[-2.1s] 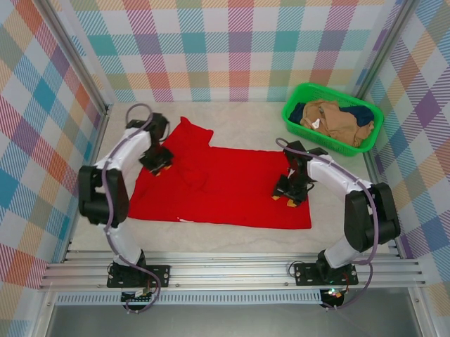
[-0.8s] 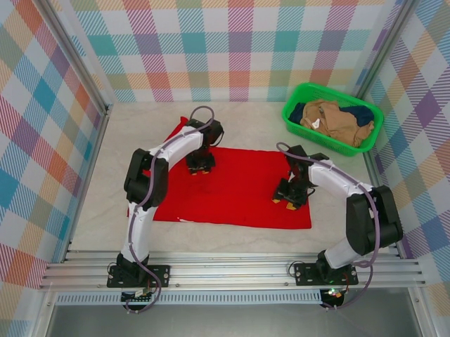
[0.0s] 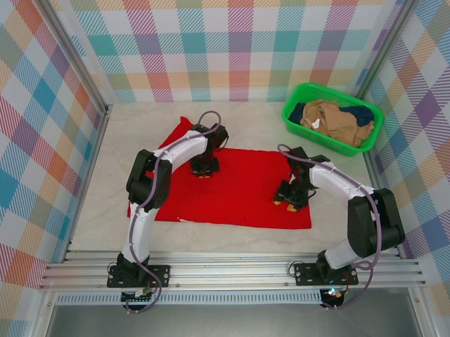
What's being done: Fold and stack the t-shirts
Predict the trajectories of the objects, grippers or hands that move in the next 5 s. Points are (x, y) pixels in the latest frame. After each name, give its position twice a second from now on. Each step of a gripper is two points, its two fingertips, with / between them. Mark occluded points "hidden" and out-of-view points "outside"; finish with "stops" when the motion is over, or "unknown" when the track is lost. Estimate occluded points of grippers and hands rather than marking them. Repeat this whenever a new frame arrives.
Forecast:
red t-shirt: (216, 183) (216, 183) (216, 183) (216, 183) (210, 191) (206, 194) stops
robot's left gripper: (203, 177)/(205, 177) (208, 182)/(209, 182) (207, 180)/(216, 181) (162, 185)/(167, 182) (149, 213)/(154, 210) (144, 184)/(155, 177) (156, 141)/(164, 133) (159, 134)/(168, 127) (165, 130)/(175, 125) (166, 131)/(175, 127) (171, 130)/(172, 130)
robot's right gripper: (277, 203)/(287, 208) (277, 204)/(287, 209) (277, 205)/(287, 209) (282, 207)/(290, 212) (283, 217)/(291, 223) (283, 187)/(294, 194) (285, 149)/(294, 154) (285, 155)/(292, 158) (289, 157)/(289, 157) stops

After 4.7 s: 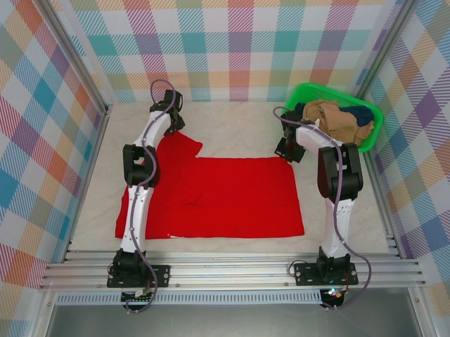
red t-shirt: (206, 194) (209, 197) (211, 200) (212, 204) (213, 208) (213, 210) (212, 211) stops
robot's left gripper: (167, 130)/(174, 127) (170, 130)/(170, 130) (148, 153)/(148, 152) (129, 190)/(129, 190) (130, 204)/(130, 204) (128, 210)/(133, 206) (162, 194)/(165, 191) (183, 208)/(187, 207) (154, 184)/(163, 179) (136, 187)/(145, 181) (134, 193)/(134, 193)
robot's right gripper: (287, 159)/(287, 159) (287, 158)/(287, 158) (290, 158)/(290, 158) (295, 188)/(295, 188) (298, 191)/(298, 191) (302, 194)/(309, 198) (291, 190)/(293, 192) (295, 212)/(296, 213) (290, 189)/(295, 191) (284, 188)/(288, 191) (283, 187)/(288, 190)

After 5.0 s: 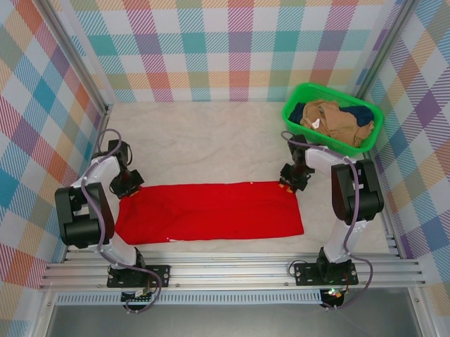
red t-shirt: (209, 213) (209, 213) (209, 213) (209, 213) (209, 213) (211, 212) (222, 201) (237, 185) stops
robot's left gripper: (134, 193)/(134, 193) (133, 204)/(135, 203) (122, 202)/(129, 197) (132, 194)/(135, 191) (118, 204)/(122, 201) (151, 190)/(155, 187) (177, 188)/(180, 186) (176, 172)/(184, 168) (166, 191)/(174, 187) (168, 192)/(174, 190) (170, 194)/(175, 192)
robot's right gripper: (283, 187)/(288, 190) (283, 187)/(288, 190) (284, 186)/(289, 189) (269, 186)/(273, 188) (270, 188)/(275, 190) (265, 185)/(270, 187) (281, 177)/(285, 179) (289, 164)/(295, 167) (276, 169)/(282, 172) (275, 169)/(281, 172) (268, 168)/(274, 171)

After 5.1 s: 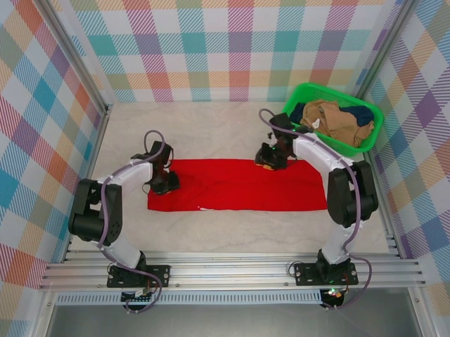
robot's left gripper: (171, 190)/(176, 189) (192, 168)/(199, 166) (195, 175)/(203, 173) (195, 178)/(199, 177) (198, 178)/(198, 178) (206, 199)/(206, 199) (208, 204)/(213, 202) (192, 196)/(197, 193) (201, 206)/(205, 205) (179, 186)/(185, 182) (168, 194)/(171, 183)
robot's right gripper: (258, 164)/(264, 167) (250, 175)/(256, 178) (250, 178)/(256, 180) (250, 178)/(256, 180) (250, 178)/(256, 180) (250, 178)/(256, 180) (251, 181)/(257, 184) stops

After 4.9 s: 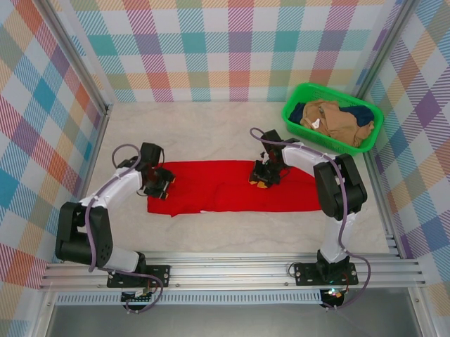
red t-shirt: (237, 187) (237, 187) (237, 187) (237, 187) (237, 187) (237, 187) (237, 187) (237, 186) (235, 185) (233, 183) (234, 173)
robot's left gripper: (167, 193)/(172, 183) (173, 191)/(174, 181) (172, 185)/(172, 185) (168, 183)/(168, 183) (166, 173)/(166, 173) (165, 189)/(165, 189) (162, 177)/(166, 171) (180, 189)/(182, 186) (182, 181)/(185, 176) (186, 193)/(188, 191) (199, 135)/(201, 133)
robot's right gripper: (252, 183)/(258, 185) (252, 183)/(258, 185) (257, 185)/(262, 187) (258, 185)/(263, 187) (258, 185)/(263, 187) (258, 185)/(263, 187) (269, 172)/(275, 175) (295, 176)/(300, 180) (300, 172)/(306, 176) (298, 181)/(303, 184) (261, 212)/(266, 216)

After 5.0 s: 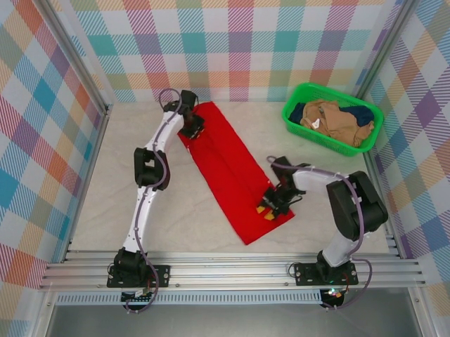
red t-shirt: (234, 173) (231, 175) (231, 175) (231, 176) (232, 175) (233, 175) (233, 175) (233, 175) (233, 174) (233, 165) (233, 152)
robot's left gripper: (199, 135)/(201, 132) (199, 129)/(202, 124) (194, 147)/(196, 144) (209, 138)/(211, 135) (201, 144)/(206, 137) (199, 232)/(208, 228) (202, 242)/(208, 241) (201, 244)/(205, 243) (206, 242)/(206, 242) (216, 209)/(216, 209) (211, 162)/(211, 162)
robot's right gripper: (260, 213)/(265, 217) (237, 189)/(245, 194) (242, 164)/(248, 166) (248, 170)/(254, 173) (255, 167)/(262, 170) (261, 218)/(269, 223) (264, 238)/(272, 244) (258, 239)/(265, 243) (258, 236)/(258, 237) (253, 214)/(253, 214) (253, 166)/(253, 166)

